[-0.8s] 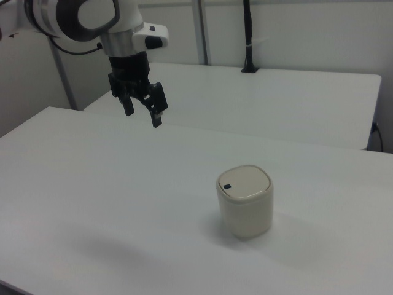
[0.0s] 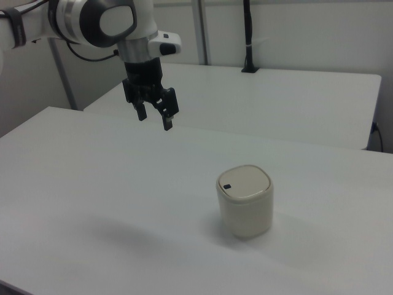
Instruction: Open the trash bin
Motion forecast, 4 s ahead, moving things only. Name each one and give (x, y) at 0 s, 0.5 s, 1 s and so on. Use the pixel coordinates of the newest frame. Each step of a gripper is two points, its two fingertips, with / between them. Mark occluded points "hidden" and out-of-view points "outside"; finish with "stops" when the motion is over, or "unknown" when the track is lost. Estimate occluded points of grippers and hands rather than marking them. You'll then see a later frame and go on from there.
gripper: (169, 128)/(145, 119) (168, 132)/(162, 129) (192, 140)/(191, 139) (225, 156)/(225, 156) (236, 178)/(236, 178) (233, 182)/(233, 182) (227, 152)/(226, 151) (163, 125)/(147, 119) (144, 125)/(115, 119)

